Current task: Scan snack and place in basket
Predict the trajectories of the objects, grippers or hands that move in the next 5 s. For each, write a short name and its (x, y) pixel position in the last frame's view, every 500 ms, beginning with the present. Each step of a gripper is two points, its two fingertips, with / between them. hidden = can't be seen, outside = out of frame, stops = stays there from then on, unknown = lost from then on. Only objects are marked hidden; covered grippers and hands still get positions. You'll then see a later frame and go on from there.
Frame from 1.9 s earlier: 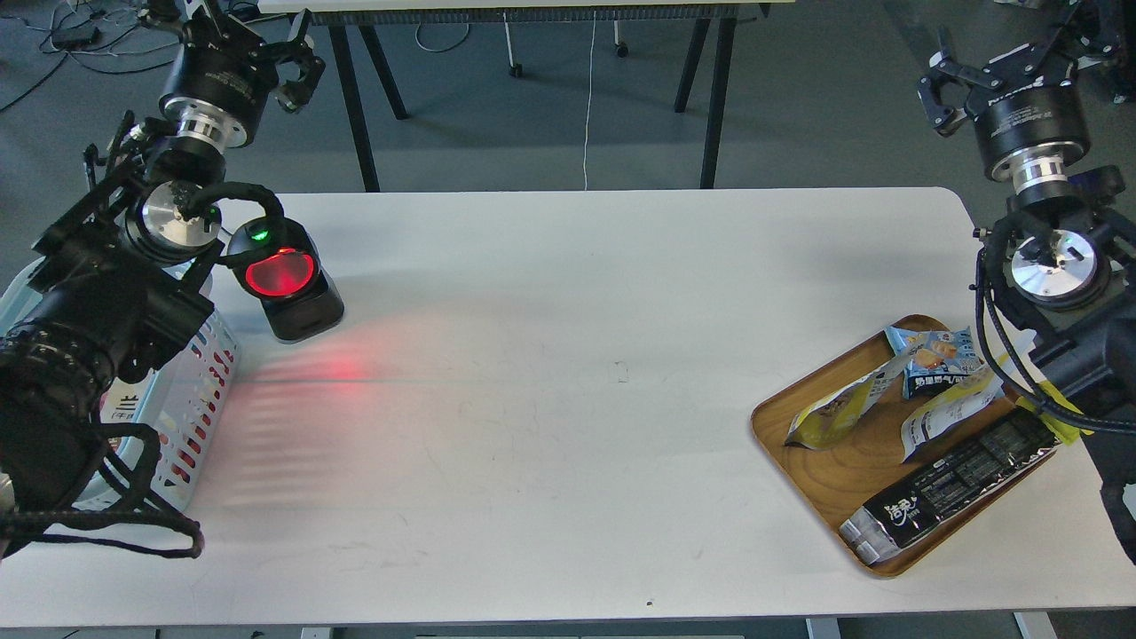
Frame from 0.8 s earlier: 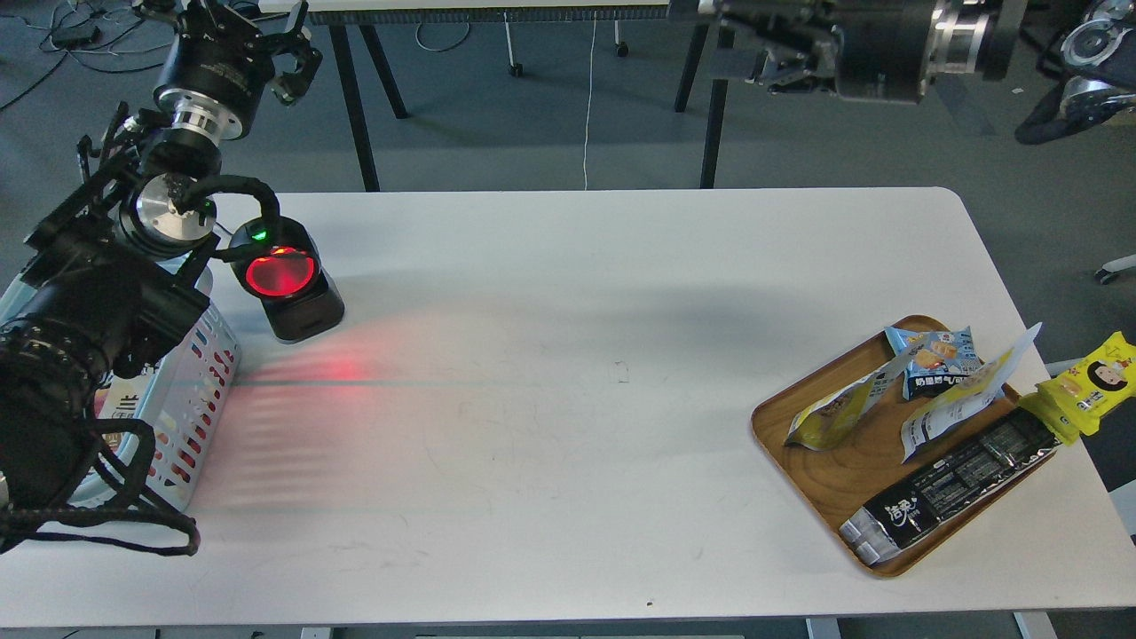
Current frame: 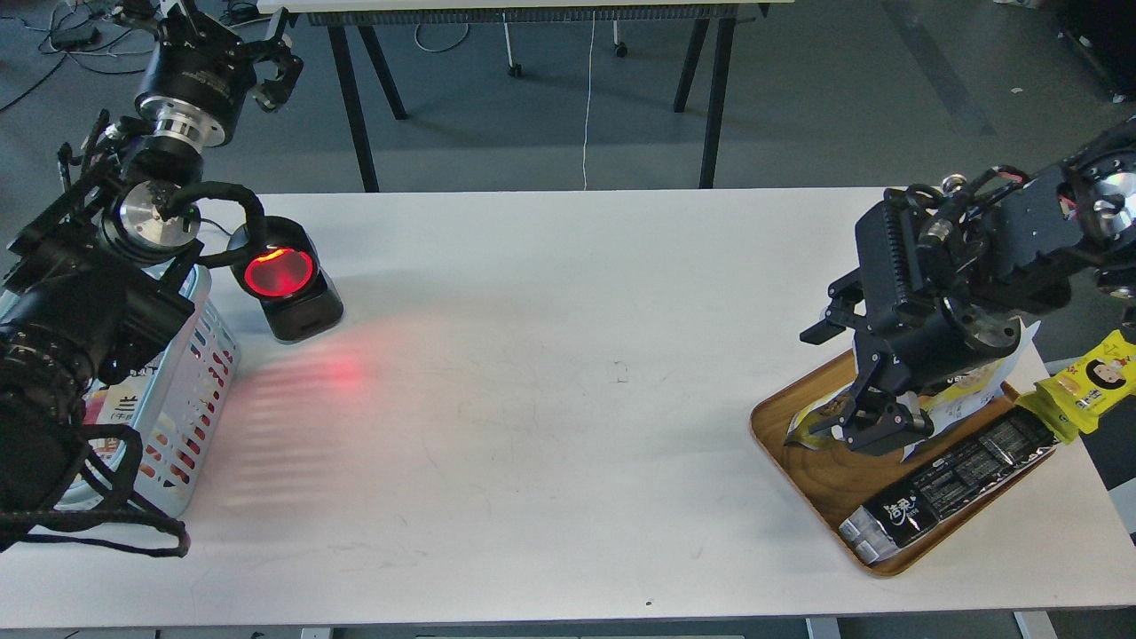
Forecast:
yellow and white snack pouch: (847, 403) (847, 403) (844, 401) (806, 352) (658, 343) (587, 346) (557, 366) stops
robot's left gripper: outside/(293, 23) outside/(296, 27) outside/(298, 27) outside/(297, 24) outside/(296, 22) outside/(298, 16) outside/(298, 15) outside/(295, 18) outside/(292, 9) outside outside
robot's right gripper: (815, 425)/(809, 341) (853, 390)/(854, 334) (852, 370)/(852, 365) (836, 342)/(836, 342) (660, 305)/(660, 305) (580, 316)/(580, 315) (546, 345)/(546, 343) (541, 348)/(540, 340) (520, 303)/(525, 242) (614, 95)/(667, 63) outside

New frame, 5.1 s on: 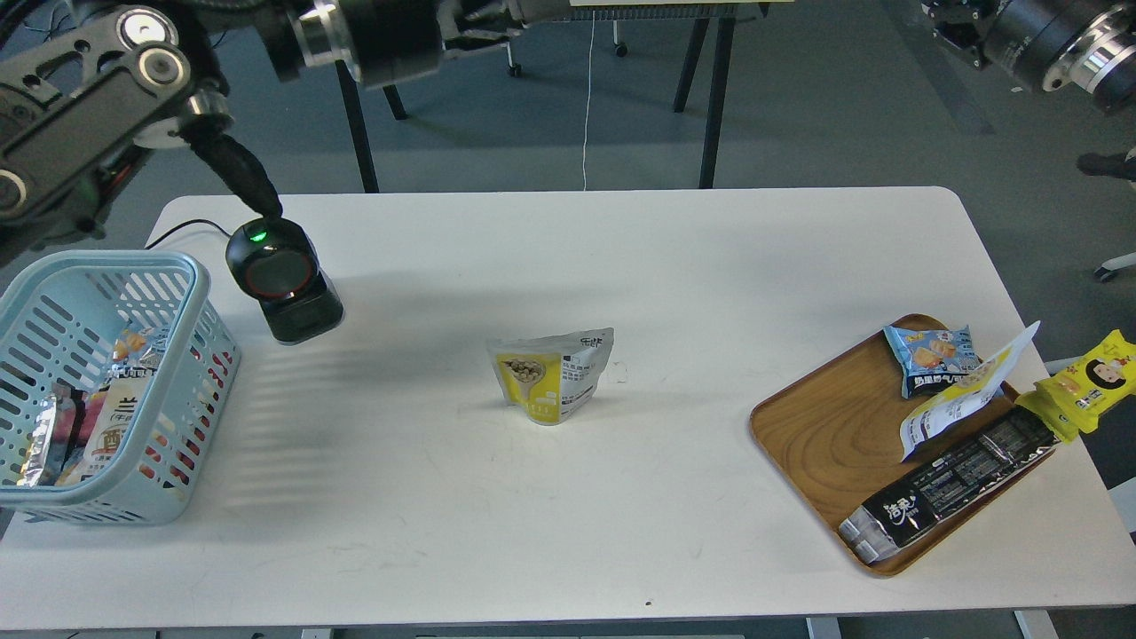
yellow and white snack pouch: (552, 373) (552, 373) (552, 373) (552, 373) (552, 368) (452, 312) (356, 304) (333, 308) (337, 304) stops
robot's left gripper: outside/(564, 16) (664, 325)/(623, 254) (567, 348)/(538, 288) (566, 348)/(558, 330) (551, 344)/(551, 344) (466, 282)/(466, 282) (338, 275)/(338, 275) (320, 280)/(320, 280) (328, 273)/(328, 273) stops
robot's right gripper: outside (1020, 5)/(936, 74) (987, 45)/(906, 108) (992, 48)/(911, 111) (1002, 44)/(920, 107) (1034, 20)/(949, 88) (1034, 21)/(949, 89) (1044, 19)/(958, 87) (1044, 19)/(958, 88) (1038, 20)/(952, 88) (1034, 20)/(949, 88)

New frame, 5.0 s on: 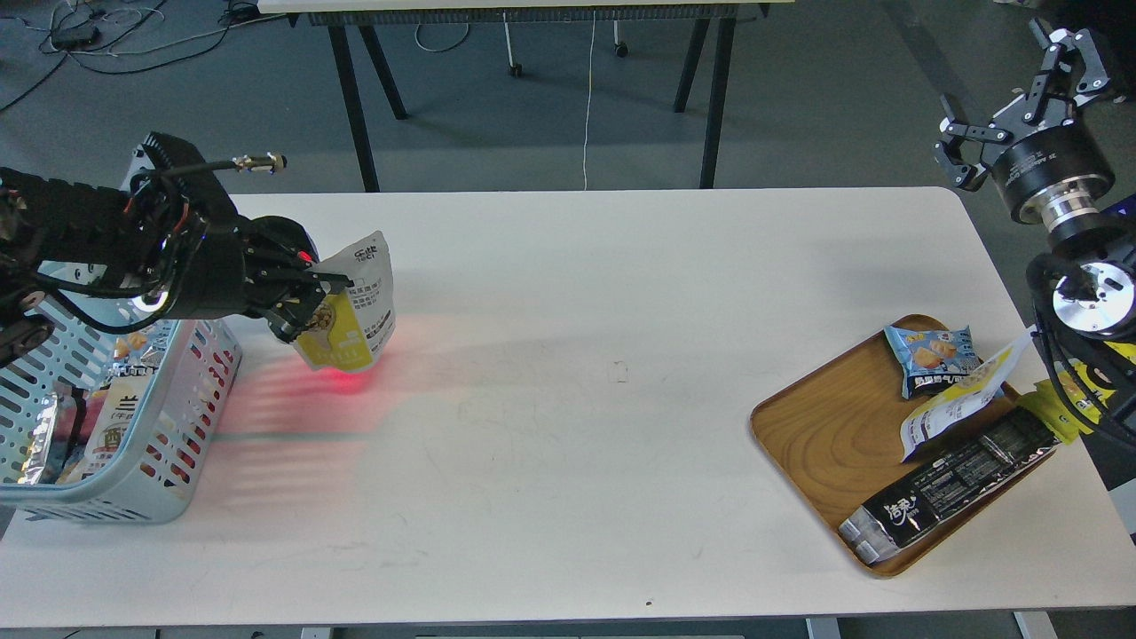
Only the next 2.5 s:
yellow and white snack pouch: (344, 305) (341, 291) (163, 214) (55, 253) (131, 321) (128, 319)
robot's left gripper: (333, 277)/(333, 277) (336, 258)/(336, 258) (125, 182)/(125, 182) (20, 228)/outside (95, 115)/(36, 129) outside
robot's right gripper: (1034, 20)/(949, 87) (1037, 11)/(950, 80) (1041, 3)/(953, 73) (1039, 3)/(951, 73) outside/(961, 60) outside

